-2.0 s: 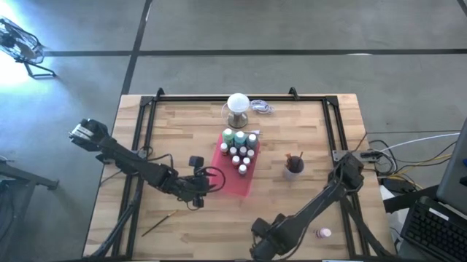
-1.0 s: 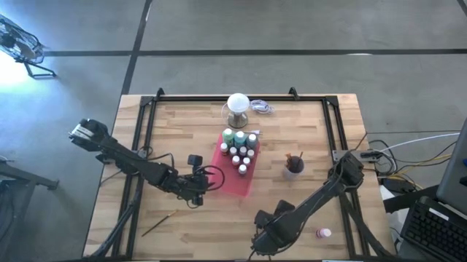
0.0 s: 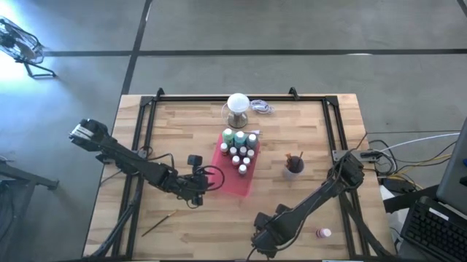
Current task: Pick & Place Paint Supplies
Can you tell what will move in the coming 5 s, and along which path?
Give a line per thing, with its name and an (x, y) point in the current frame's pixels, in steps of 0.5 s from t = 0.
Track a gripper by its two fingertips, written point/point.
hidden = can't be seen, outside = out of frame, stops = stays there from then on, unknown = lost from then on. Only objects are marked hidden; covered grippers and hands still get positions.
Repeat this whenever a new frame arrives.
orange paint bottle: hidden hidden hidden (255, 210) (252, 201) (253, 196) (254, 194) stops
robot's left gripper: (214, 173)/(214, 182) (214, 173)/(214, 182) (214, 173)/(214, 182) (224, 181)/(223, 190) (226, 179)/(225, 189) (234, 183)/(233, 193) (241, 183)/(239, 196) (248, 186)/(246, 198) (251, 186)/(248, 199) (255, 186)/(252, 199) (254, 188)/(253, 196)
robot's right gripper: (273, 236)/(275, 230) (273, 236)/(275, 230) (266, 228)/(269, 222) (260, 216)/(263, 211) (255, 201)/(257, 196) (257, 196)/(259, 191) (261, 192)/(262, 186) stops

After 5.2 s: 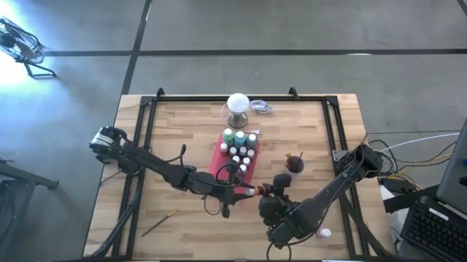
robot's left gripper: (254, 188)/(253, 195) (250, 183)/(249, 190) (230, 167)/(230, 174) (219, 153)/(220, 159) (219, 153)/(221, 159) (224, 153)/(225, 159) (224, 153)/(225, 160) (224, 150)/(225, 158) (225, 149)/(226, 157) (227, 146)/(228, 154) (226, 144)/(228, 152)
robot's right gripper: (262, 190)/(264, 184) (262, 191)/(265, 182) (267, 188)/(271, 179) stops

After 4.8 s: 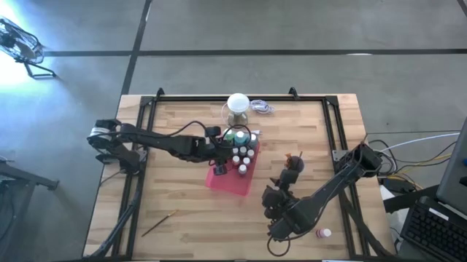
thin paintbrush: (160, 223) (160, 223) (160, 223) (160, 223) (160, 223) (160, 223) (160, 223) (160, 223) (161, 222) (170, 220) hidden
robot's left gripper: (227, 145)/(229, 153) (222, 141)/(223, 150) (197, 154)/(199, 163) (181, 189)/(184, 199) (177, 199)/(180, 207) (176, 205)/(178, 213) (175, 204)/(177, 211) (176, 204)/(177, 208) (177, 207)/(177, 207) (186, 213)/(186, 213) (202, 203)/(202, 203)

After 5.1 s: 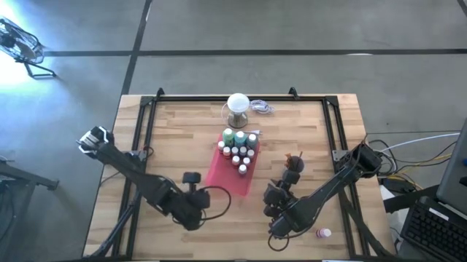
thin paintbrush: hidden hidden hidden (239, 172) (242, 178) (244, 184) (240, 186) (229, 187) (225, 183) (226, 182) (233, 179)
robot's left gripper: (206, 200)/(206, 200) (214, 174)/(214, 174) (228, 165)/(228, 165) (238, 164)/(238, 164) (244, 181)/(244, 181) (248, 186)/(248, 186) (246, 188)/(246, 188) (232, 189)/(232, 189) (225, 184)/(225, 184) (227, 182)/(227, 182) (228, 180)/(228, 180)
robot's right gripper: (269, 183)/(271, 180) (270, 182)/(271, 180) (270, 181)/(271, 178) (277, 195)/(280, 190) (275, 194)/(280, 185) (272, 193)/(279, 183) (260, 211)/(263, 201) (249, 207)/(251, 196) (231, 191)/(233, 178) (225, 185)/(227, 174) (225, 180)/(226, 176)

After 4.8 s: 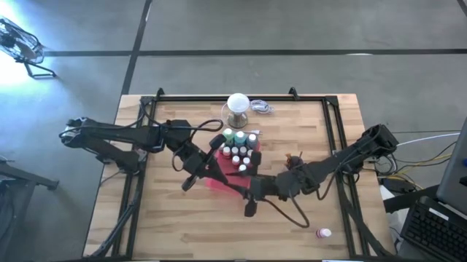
thin paintbrush: (226, 182) (244, 175) (261, 168) (280, 159) (293, 153) (292, 157) (291, 160) stops
robot's left gripper: (227, 181)/(227, 181) (229, 180)/(228, 180) (234, 149)/(231, 161) (221, 143)/(220, 155) (220, 146)/(221, 157) stops
robot's right gripper: (225, 182)/(226, 174) (226, 178)/(226, 177) (231, 174)/(231, 174) (281, 159)/(281, 159) (293, 150)/(294, 150) (294, 154)/(294, 154) (293, 159)/(293, 158) (292, 160)/(294, 158) (287, 164)/(292, 157) (276, 190)/(277, 181) (295, 219)/(299, 212)

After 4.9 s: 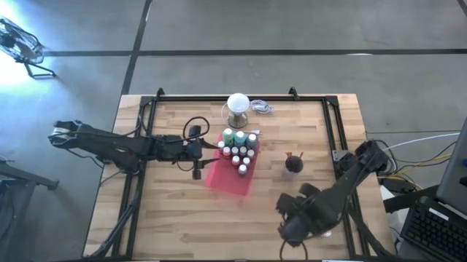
robot's right gripper: (291, 214)/(294, 208) (309, 234)/(316, 227) (322, 239)/(333, 232) (322, 241)/(335, 233) (321, 238)/(333, 231) (321, 236)/(331, 231) (322, 236)/(331, 231) (325, 234)/(330, 232) (317, 233)/(322, 229) (290, 221)/(293, 217) (265, 202)/(267, 197)

